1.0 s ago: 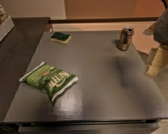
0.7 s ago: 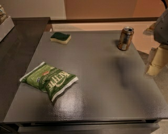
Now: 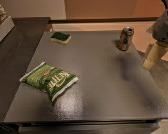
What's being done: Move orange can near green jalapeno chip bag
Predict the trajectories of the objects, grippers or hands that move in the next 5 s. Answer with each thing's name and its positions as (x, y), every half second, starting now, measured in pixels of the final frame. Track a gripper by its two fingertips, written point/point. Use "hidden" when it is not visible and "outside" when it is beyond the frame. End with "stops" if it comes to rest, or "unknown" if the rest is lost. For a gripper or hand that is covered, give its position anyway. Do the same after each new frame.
orange can: (126, 38) (126, 38) (126, 38) (126, 38) (126, 38) (126, 38) (126, 38) (125, 38) (121, 35) (110, 36) (98, 41)
robot gripper: (144, 69)/(148, 31) (140, 61)/(148, 29) (135, 54)/(149, 27) (129, 49)/(142, 28) (124, 45)/(134, 30) (120, 42)/(129, 29) (120, 39)/(127, 30) (120, 37)/(125, 31) (116, 35)/(120, 29) (106, 36)/(110, 29) (94, 41)/(98, 32)

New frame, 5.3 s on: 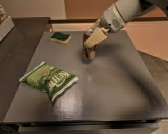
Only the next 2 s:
orange can: (90, 44) (81, 49) (76, 53) (74, 55) (72, 57)
robot gripper: (86, 45)/(90, 34) (77, 51)/(80, 39) (72, 54)/(75, 42) (70, 56)/(72, 43) (69, 59)/(70, 44)

